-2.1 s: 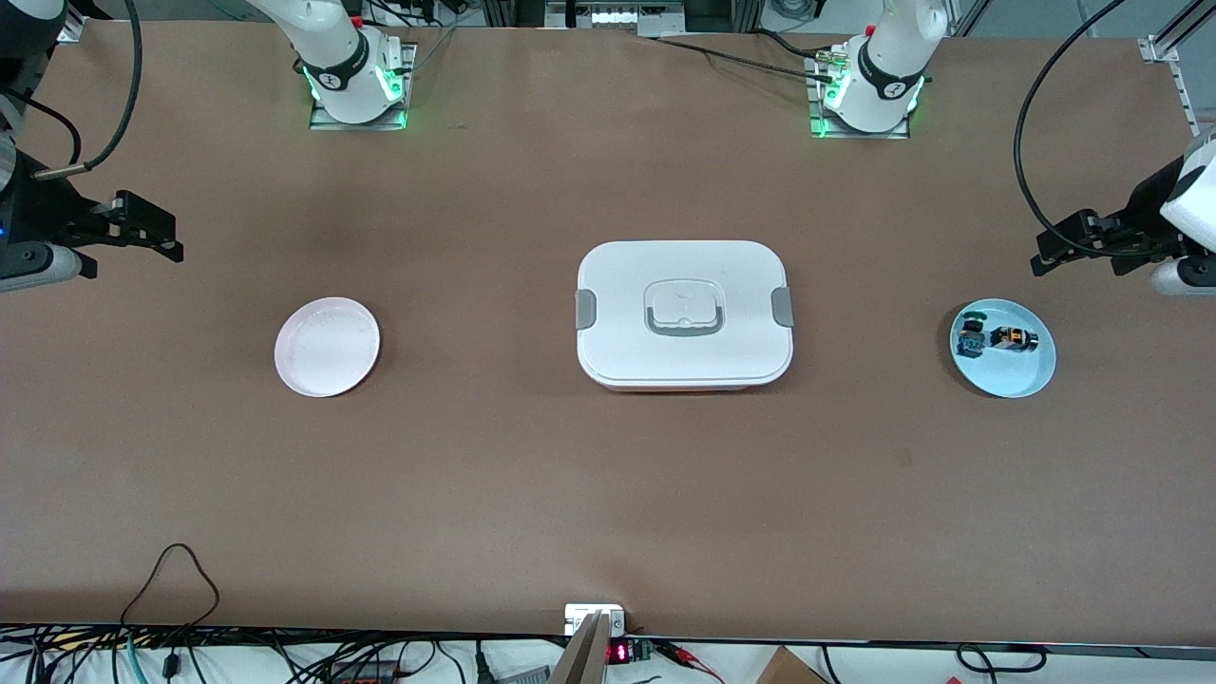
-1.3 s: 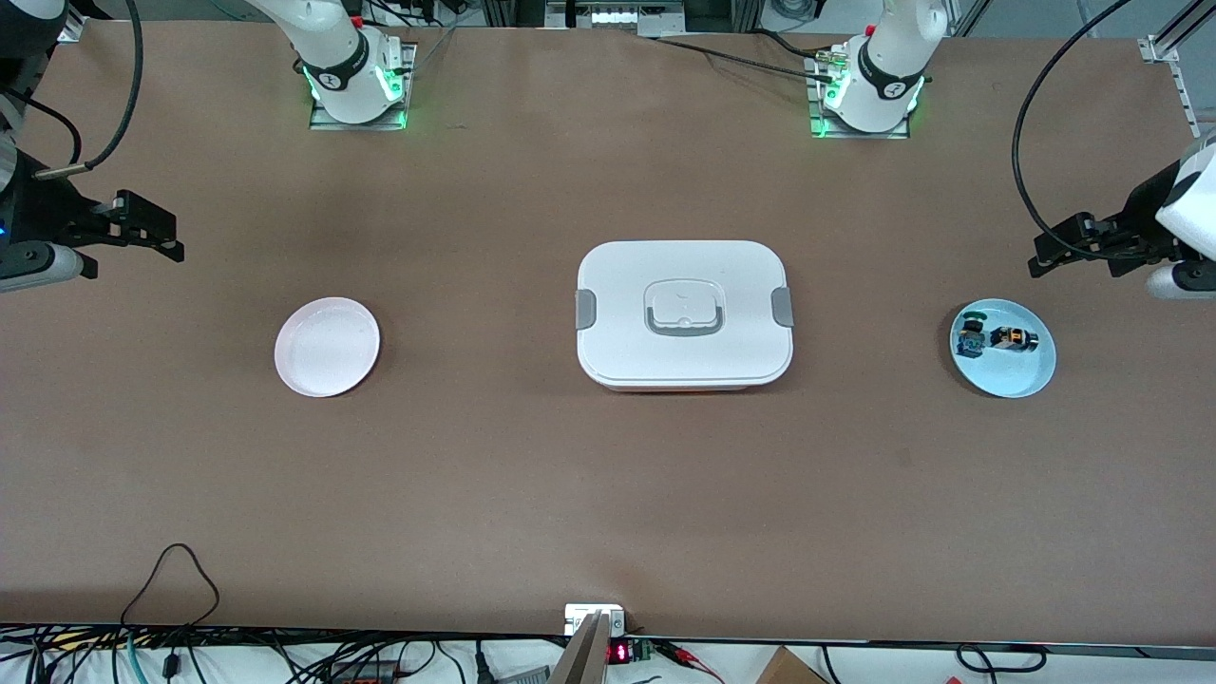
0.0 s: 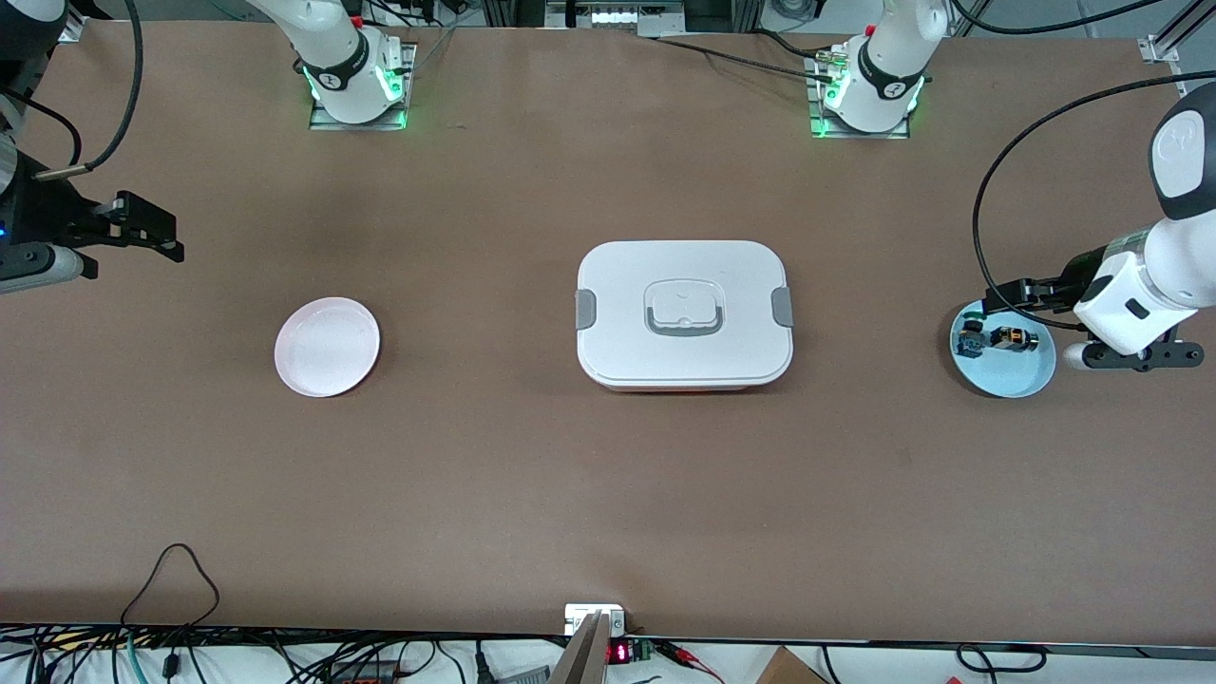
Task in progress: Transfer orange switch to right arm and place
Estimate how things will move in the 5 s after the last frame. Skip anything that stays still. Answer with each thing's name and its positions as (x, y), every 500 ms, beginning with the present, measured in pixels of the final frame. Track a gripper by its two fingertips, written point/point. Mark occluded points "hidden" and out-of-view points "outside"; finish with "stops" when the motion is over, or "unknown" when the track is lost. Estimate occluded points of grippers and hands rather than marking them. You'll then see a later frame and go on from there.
robot's left gripper: (986, 307)/(1051, 306) (1013, 322)/(1069, 315) (1022, 344)/(1072, 340) (1021, 352)/(1067, 346) (1006, 360)/(1051, 354) (997, 356)/(1042, 351) (993, 347)/(1038, 350) (992, 345)/(1037, 349) (992, 343)/(1037, 348) stops
robot's right gripper: (99, 270)/(178, 255) (98, 269)/(177, 254) (97, 266)/(176, 251) (115, 267)/(189, 250) (135, 267)/(203, 250) (144, 268)/(210, 250) (143, 266)/(209, 251) (133, 263)/(198, 251) (133, 261)/(197, 248) (108, 258)/(184, 245) (106, 257)/(182, 245)

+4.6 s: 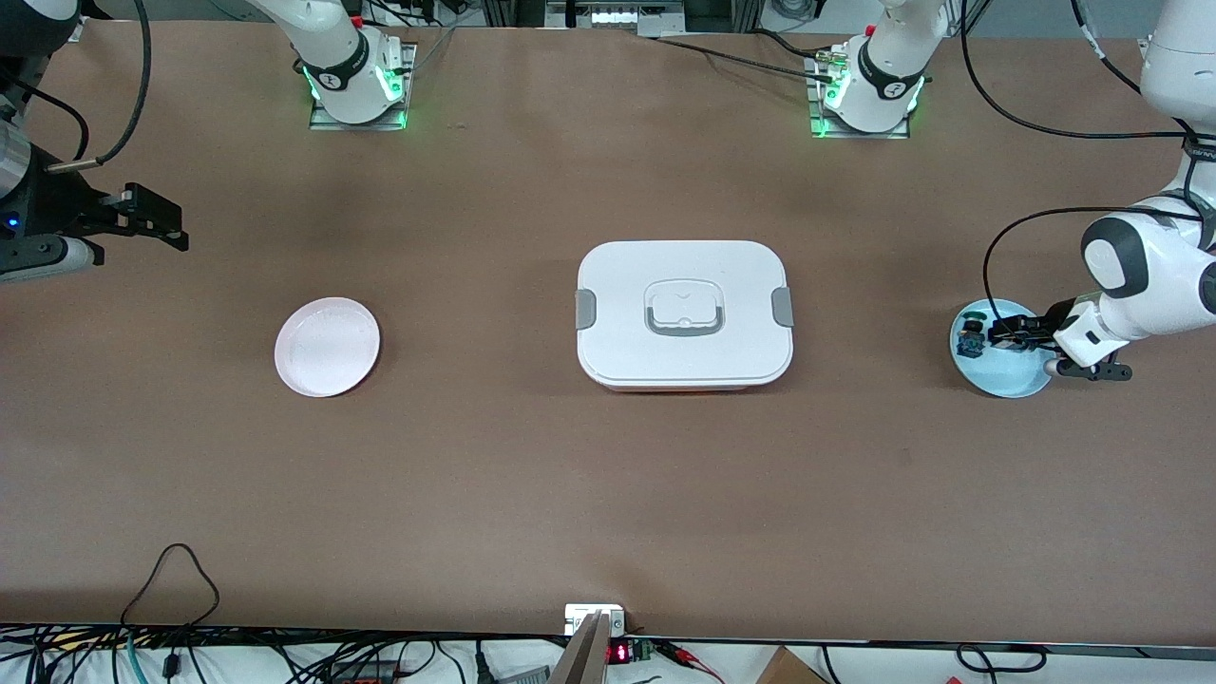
orange switch: (1015, 340) (1015, 340) (1033, 347) (1050, 353) (1060, 360) (1038, 365) (967, 346) (866, 303) (779, 278) (692, 253) (661, 241)
robot's left gripper: (992, 336)/(1036, 340) (991, 336)/(1032, 339) (998, 340)/(1032, 343) (1027, 344)/(1064, 348) (1039, 356)/(1083, 366) (1014, 358)/(1054, 382) (953, 340)/(978, 387) (838, 267)/(839, 323) (704, 238)/(693, 290) (662, 221)/(647, 272) (651, 213)/(636, 263)
robot's right gripper: (106, 257)/(182, 244) (106, 257)/(182, 245) (106, 257)/(182, 245) (106, 257)/(182, 245) (116, 257)/(190, 244) (182, 255)/(235, 238) (257, 253)/(277, 232) (329, 267)/(313, 252) (445, 288)/(422, 274) (559, 298)/(551, 285) (616, 282)/(619, 269)

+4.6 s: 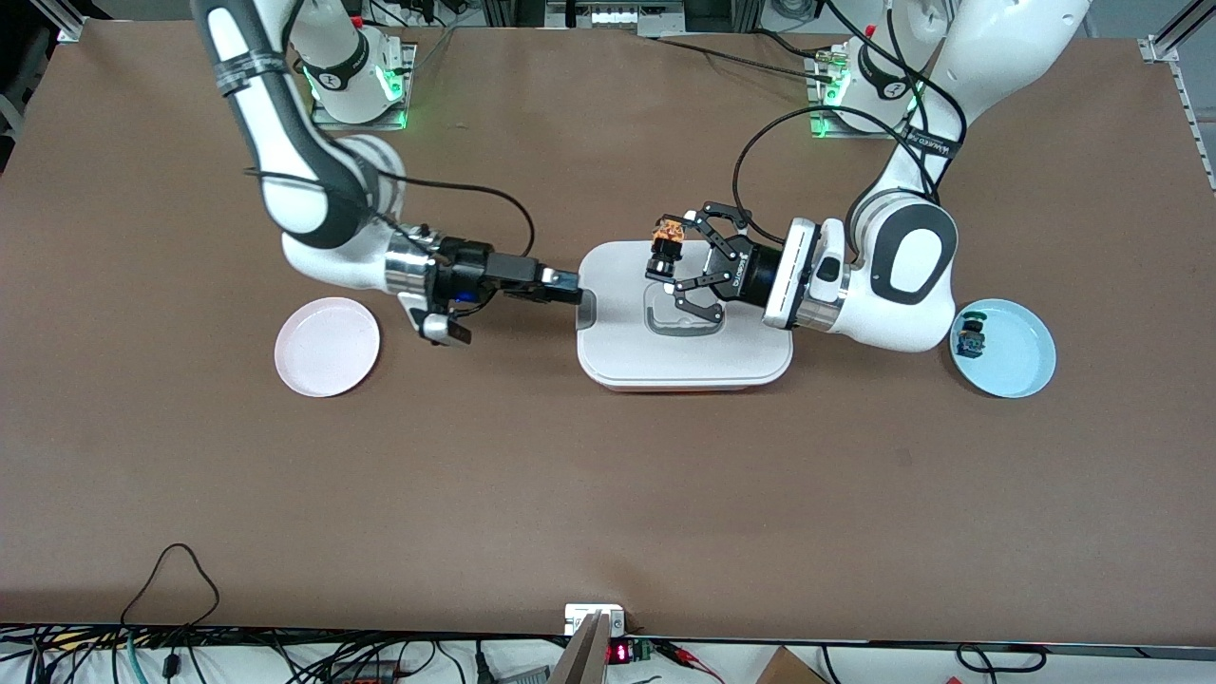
orange switch: (667, 245) (659, 239) (653, 235) (650, 235) (648, 234) (646, 234) (646, 234) (634, 233) (614, 236) (572, 247) (477, 267)
robot's left gripper: (661, 221)/(646, 271) (649, 211)/(633, 261) (649, 211)/(633, 262) (644, 209)/(628, 260) (643, 210)/(627, 260) (641, 209)/(625, 259) (640, 209)/(624, 259) (643, 199)/(622, 265) (646, 206)/(626, 274) (659, 219)/(641, 287) (769, 275)/(764, 346)
robot's right gripper: (583, 295)/(580, 282) (624, 277)/(629, 265) (628, 278)/(633, 265) (653, 262)/(658, 252) (658, 264)/(662, 256) (658, 263)/(662, 256) (658, 263)/(661, 259) (655, 267)/(658, 264) (649, 269)/(650, 268) (621, 282)/(622, 280) (498, 303)/(498, 302)

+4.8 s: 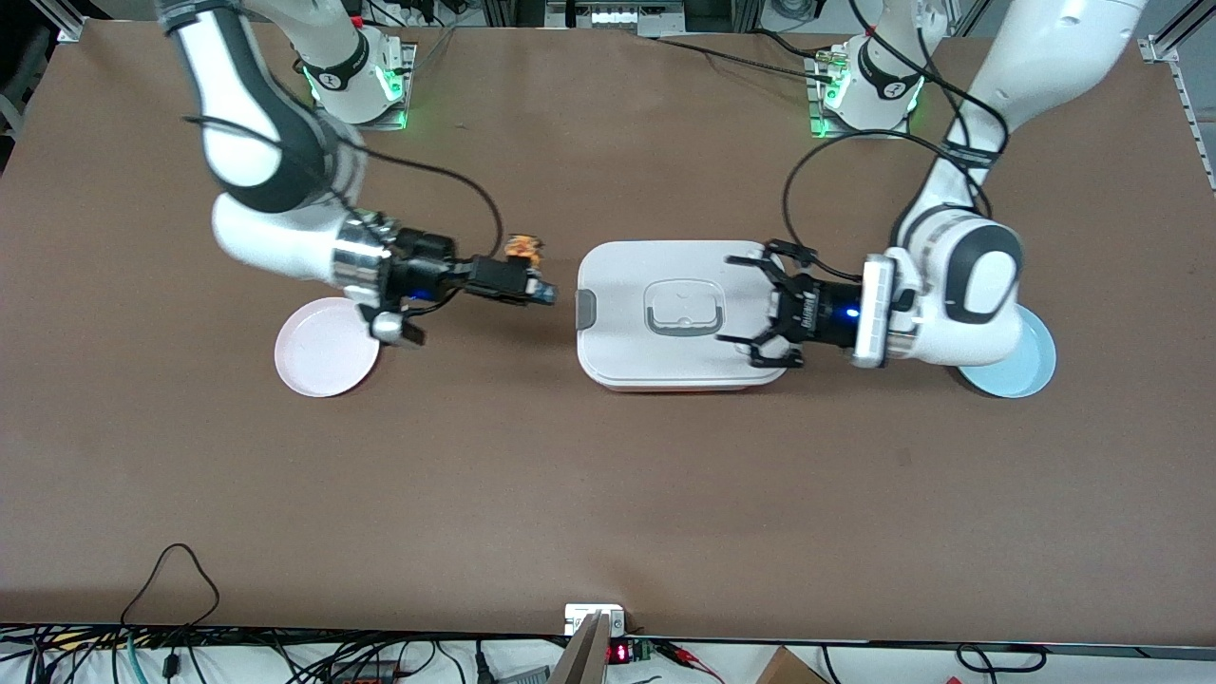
orange switch: (521, 260) (406, 278) (292, 296) (250, 314) (300, 332) (329, 340) (339, 351) stops
robot's left gripper: (723, 261)/(714, 332) (821, 281)/(818, 351) (881, 276)/(876, 339) (893, 285)/(890, 343) (929, 293)/(934, 346) (992, 301)/(1016, 351) (998, 294)/(1051, 330) (997, 295)/(1060, 309) (997, 278)/(1065, 286) (1011, 268)/(1083, 272) (1018, 270)/(1093, 272)
robot's right gripper: (563, 296)/(563, 295) (395, 302)/(396, 301) (258, 319)/(262, 318) (267, 345)/(272, 344) (308, 357)/(312, 357) (330, 359)/(335, 359) (333, 366)/(340, 365) (313, 371)/(354, 370) (286, 365)/(339, 363) (209, 301)/(273, 294) (154, 263)/(227, 253)

